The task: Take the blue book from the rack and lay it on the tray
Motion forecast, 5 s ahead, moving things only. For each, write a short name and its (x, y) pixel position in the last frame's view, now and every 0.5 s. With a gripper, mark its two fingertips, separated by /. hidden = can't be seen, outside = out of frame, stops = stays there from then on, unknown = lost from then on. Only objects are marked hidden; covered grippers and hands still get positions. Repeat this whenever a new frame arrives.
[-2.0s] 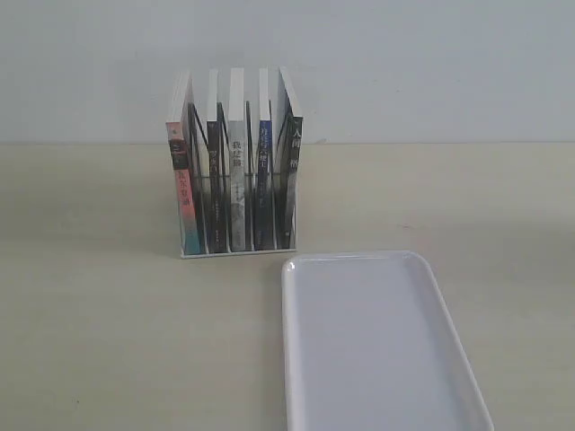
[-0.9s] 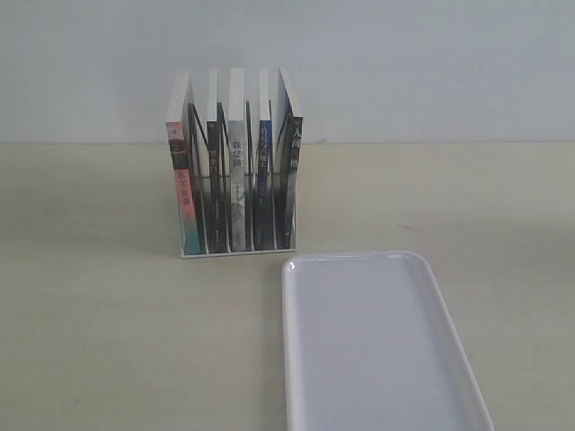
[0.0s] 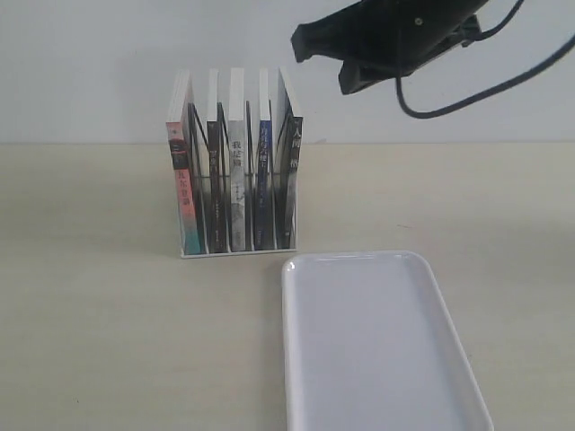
black book with white lettering: (288, 160) (288, 160) (288, 160) (287, 160) (285, 156) (285, 143) (287, 138) (285, 142) (291, 164) (294, 169) (294, 169)
robot's right gripper: (338, 84)/(339, 84) (281, 99)/(319, 96) (267, 122)/(305, 121) (277, 126)/(288, 126) (278, 117)/(289, 117) (284, 81)/(294, 81) (289, 63)/(299, 63) (279, 82)/(289, 82) (272, 84)/(300, 83) (287, 123)/(315, 121) (292, 131)/(319, 128)

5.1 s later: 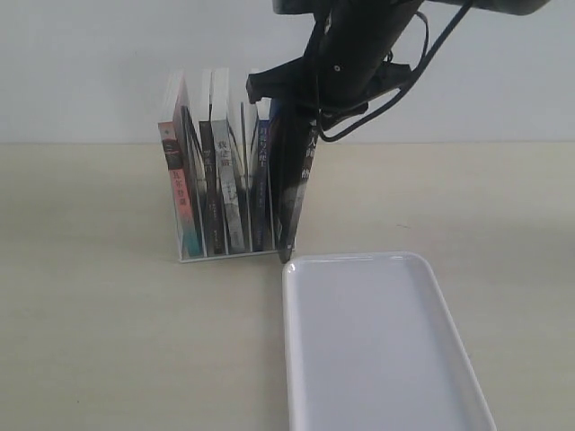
black book with white lettering: (294, 169) (293, 165) (293, 165) (293, 165) (293, 165) (294, 165) (296, 165) (297, 165) (302, 165) (306, 164) (301, 164)
pink and teal book: (181, 165) (181, 165) (181, 165) (181, 165) (181, 165) (187, 165) (189, 164) (189, 160) (191, 125) (194, 104) (188, 101)
thin dark brown book: (209, 163) (209, 163) (209, 163) (209, 163) (215, 163) (215, 163) (217, 163) (217, 163) (221, 161) (224, 161) (220, 162)
light grey book: (226, 162) (226, 162) (226, 162) (226, 162) (233, 161) (234, 161) (235, 161) (236, 161) (239, 160) (247, 159) (242, 160)
robot's right gripper: (291, 129)/(318, 126) (226, 25)/(260, 22) (120, 59)/(156, 54) (130, 108)/(175, 98) (139, 129)/(182, 119) (155, 124)/(177, 119) (159, 124)/(176, 120) (166, 111)/(184, 108) (170, 44)/(190, 43) (172, 21)/(193, 20) (166, 13)/(187, 13)

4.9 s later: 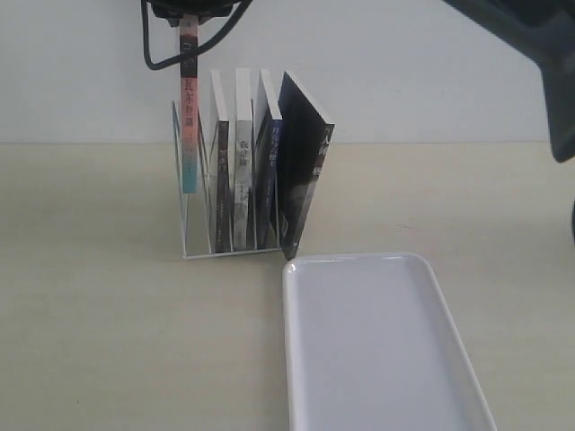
pink and teal book: (189, 101) (186, 101) (185, 120) (190, 155) (189, 158) (188, 161) stops
robot's right gripper: (167, 14)/(188, 14) (164, 15)/(186, 15) (163, 50)/(183, 49) (170, 103)/(188, 100) (168, 114)/(185, 111) (154, 96)/(198, 90) (183, 32)/(232, 21) (241, 91)/(270, 84) (251, 113)/(279, 106) (246, 133)/(271, 126) (246, 142)/(268, 136)

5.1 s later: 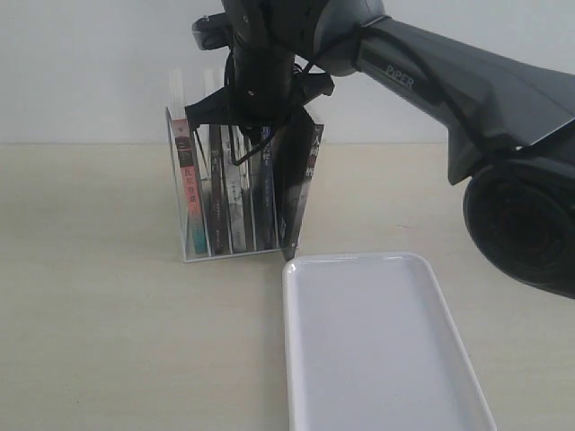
blue book: (263, 160) (263, 150) (262, 108) (271, 68) (294, 30) (351, 29) (461, 83) (424, 163) (387, 226) (374, 257) (365, 272)
robot's right gripper: (250, 140)/(260, 137) (250, 130)/(260, 127) (251, 69)/(262, 67) outside outside outside outside (460, 167)/(463, 150) (404, 236)/(404, 220) (373, 285)/(371, 270) (369, 282)/(367, 268)

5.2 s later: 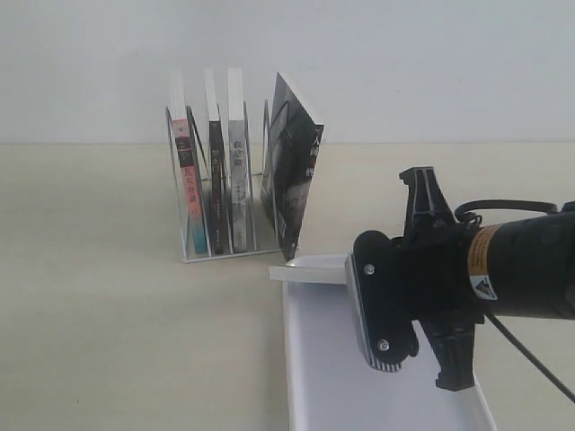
blue book: (361, 278) (370, 293) (374, 290) (382, 334) (385, 356) stops
robot's right gripper: (375, 286)/(373, 272) (393, 325)/(381, 256) (402, 324)/(396, 250) (420, 304)/(426, 225) (457, 231)/(487, 138) (482, 177)/(555, 114) (532, 183)/(537, 180) (533, 183)/(535, 182) (532, 183)/(534, 182) outside outside

